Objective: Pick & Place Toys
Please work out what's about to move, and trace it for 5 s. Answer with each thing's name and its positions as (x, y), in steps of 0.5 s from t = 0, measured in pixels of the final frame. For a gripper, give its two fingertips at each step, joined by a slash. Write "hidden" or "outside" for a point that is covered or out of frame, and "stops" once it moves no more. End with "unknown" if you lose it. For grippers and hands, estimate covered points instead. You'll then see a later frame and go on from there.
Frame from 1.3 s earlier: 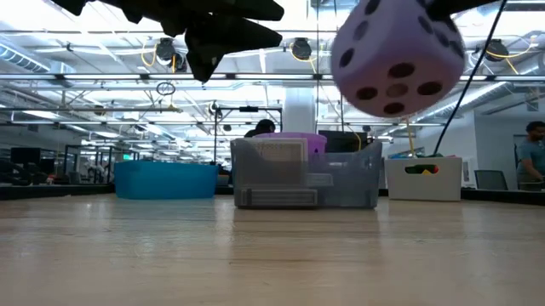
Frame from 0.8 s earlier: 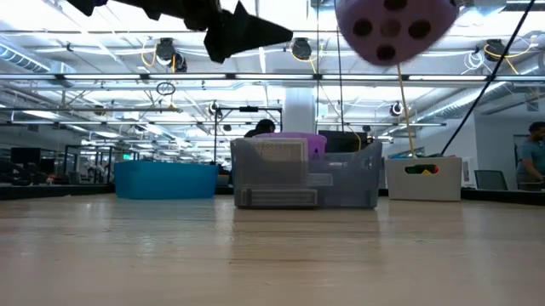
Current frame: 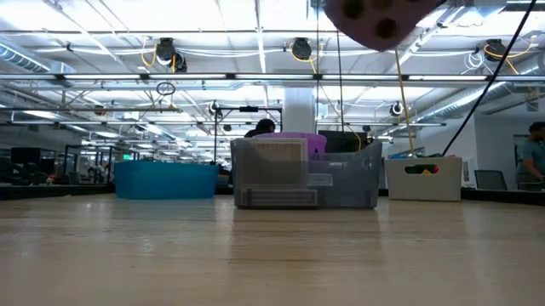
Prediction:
purple foam die: (385, 0) (350, 62) (316, 124) (288, 173) (267, 173) (263, 173) (262, 173) (262, 173) (263, 173) (282, 168) (286, 167)
robot's left gripper: outside outside outside outside outside outside outside (285, 103)/(287, 110) (275, 127)/(276, 148) (273, 167)/(278, 195) (268, 177)/(273, 197)
robot's right gripper: outside outside outside/(382, 6) (365, 120)/(335, 109) (319, 201)/(291, 159) (328, 194)/(293, 145) (319, 125)/(305, 83) (355, 36)/(343, 16) (379, 55)/(366, 39) (378, 53)/(365, 37) (377, 50)/(365, 35)

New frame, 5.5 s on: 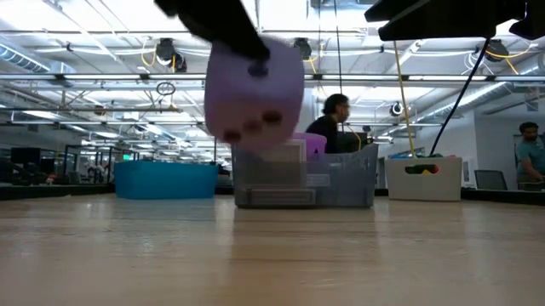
purple foam die: (254, 92) (192, 59) (167, 138) (178, 152) (185, 166) (185, 175) stops
orange foam die: hidden hidden hidden hidden hidden hidden hidden hidden hidden (0, 170) (22, 164)
robot's left gripper: (263, 70)/(267, 66) (200, 34)/(208, 39) (172, 117)/(182, 125) (176, 146)/(187, 152) (194, 147)/(203, 154) (198, 145)/(206, 154) (185, 127)/(198, 139) (84, 106)/(78, 85) outside outside (59, 101)/(68, 69)

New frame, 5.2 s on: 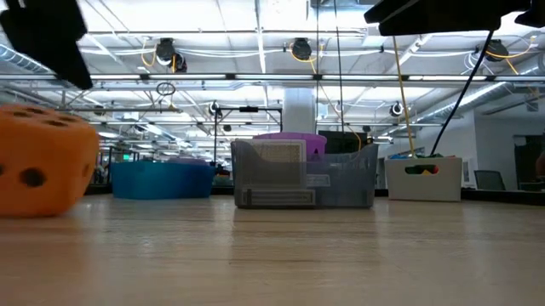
orange foam die: (37, 161) (38, 164) (38, 167) (40, 170) (45, 169) (50, 168) (119, 112) (149, 102) (145, 134) (147, 163) (150, 175)
robot's left gripper: (92, 90)/(90, 42) (75, 74)/(64, 19) (58, 79)/(40, 61) (52, 128)/outside (64, 146)/(33, 173) (67, 159)/(53, 181) (113, 79)/(113, 87) (146, 75)/(152, 82) (142, 124)/(148, 131) (149, 146)/(155, 153) (144, 149)/(156, 163)

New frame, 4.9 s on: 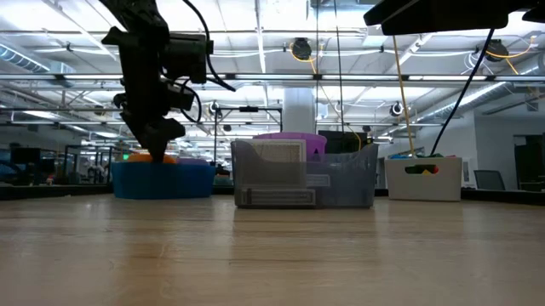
robot's left gripper: (144, 148)/(157, 161) (160, 113)/(179, 122) outside (159, 48)/(157, 24) (136, 52)/(110, 12) (139, 65)/(107, 27) (139, 67)/(107, 32) (141, 90)/(115, 61) (141, 78)/(112, 48) (141, 78)/(110, 49) (142, 74)/(110, 56)
robot's right gripper: (379, 47)/(364, 39) (379, 48)/(363, 38) (379, 55)/(360, 33) (370, 61)/(356, 49) (412, 44)/(393, 60) (437, 65)/(415, 83) (429, 89)/(411, 105) (422, 118)/(409, 128) stops

